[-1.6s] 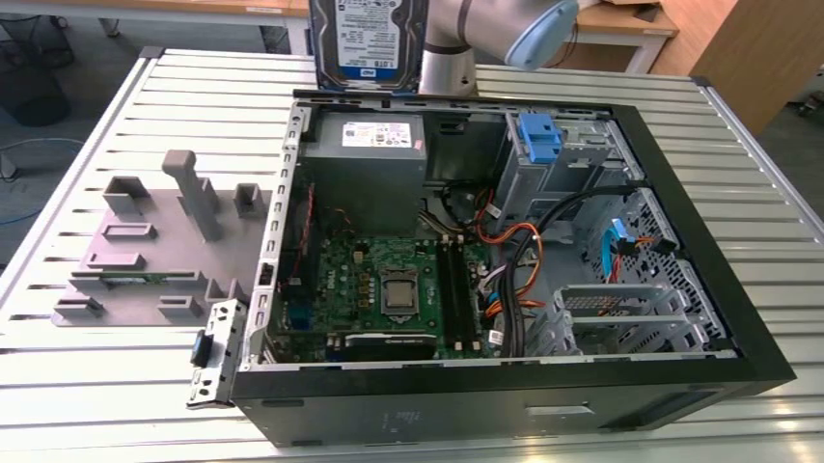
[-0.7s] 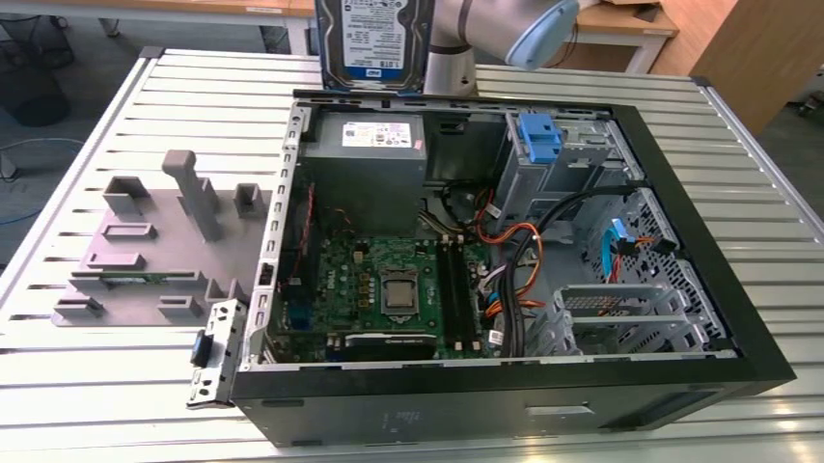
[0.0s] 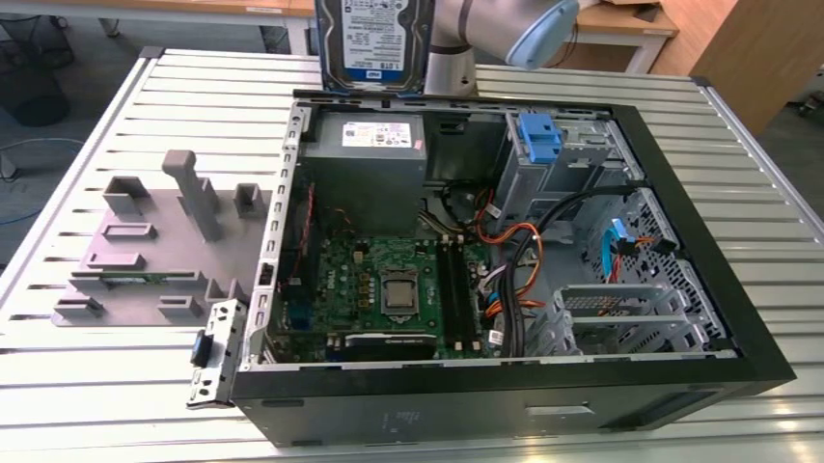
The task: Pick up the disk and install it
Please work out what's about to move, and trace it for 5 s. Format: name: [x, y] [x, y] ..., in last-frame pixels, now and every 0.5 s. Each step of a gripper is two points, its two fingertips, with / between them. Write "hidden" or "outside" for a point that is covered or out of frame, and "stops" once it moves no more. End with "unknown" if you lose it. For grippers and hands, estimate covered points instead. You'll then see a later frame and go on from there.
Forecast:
hard disk in blue caddy: [373, 15] [373, 16] [373, 17] [373, 17] [380, 18] [391, 18] [402, 18] [414, 18] [424, 19] [433, 19] [442, 19]

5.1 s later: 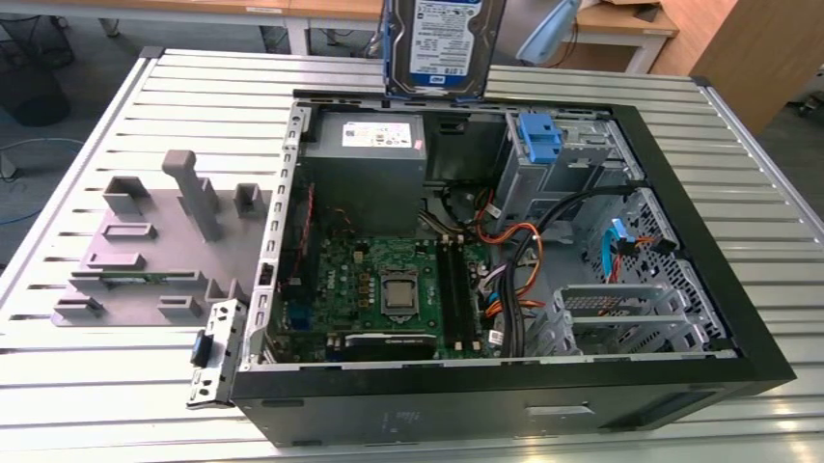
hard disk in blue caddy: [444, 19] [451, 20] [457, 20] [459, 21] [459, 23] [460, 26] stops

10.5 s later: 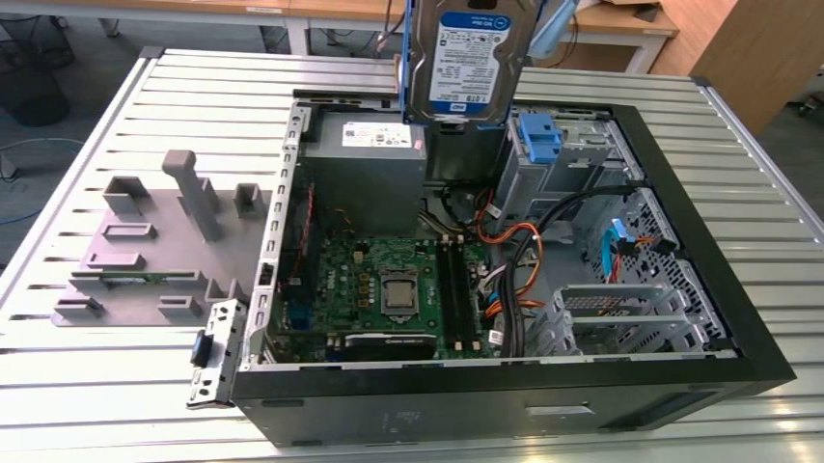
hard disk in blue caddy: [467, 45] [468, 48] [469, 53] [470, 58] [473, 67] [475, 77] [478, 86] [481, 95] [483, 99] stops
black robot gripper: [483, 8]/[478, 0] [483, 11]/[478, 1] [485, 15]/[480, 4] [487, 19]/[482, 8] [490, 29]/[485, 17] [493, 39]/[488, 26] [496, 49]/[491, 35] [499, 58]/[494, 43] [501, 62]/[496, 48] stops

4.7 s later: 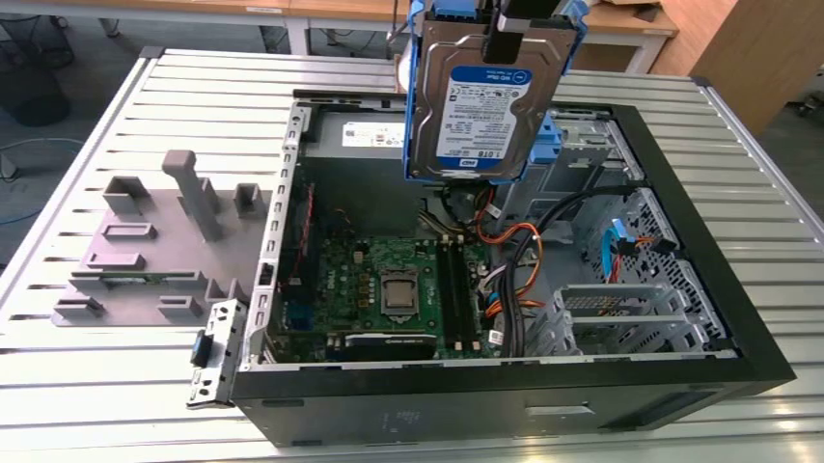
hard disk in blue caddy: [483, 99] [484, 103] [485, 108] [486, 112] [487, 117] [489, 126] [490, 130] [491, 132] stops
black robot gripper: [501, 63]/[496, 49] [502, 67]/[497, 53] [503, 72]/[498, 57] [504, 76]/[499, 61] [505, 81]/[500, 66] [508, 89]/[502, 73] [509, 94]/[503, 78] [510, 96]/[503, 80] stops

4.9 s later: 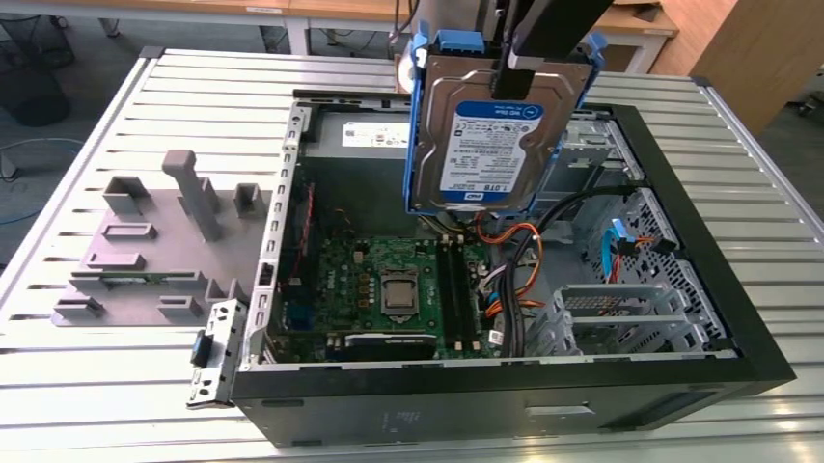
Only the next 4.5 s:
hard disk in blue caddy: [491, 135] [491, 141] [493, 150] [494, 161] [496, 172] [501, 181] [507, 188] [519, 189] [531, 190] [543, 191]
black robot gripper: [510, 99]/[503, 84] [511, 106]/[505, 91] [513, 115]/[507, 100] [516, 127]/[509, 111] [518, 139]/[512, 123] [523, 149]/[516, 132] [529, 157]/[523, 140] [542, 158]/[535, 142] [556, 160]/[548, 143] [569, 161]/[560, 145]

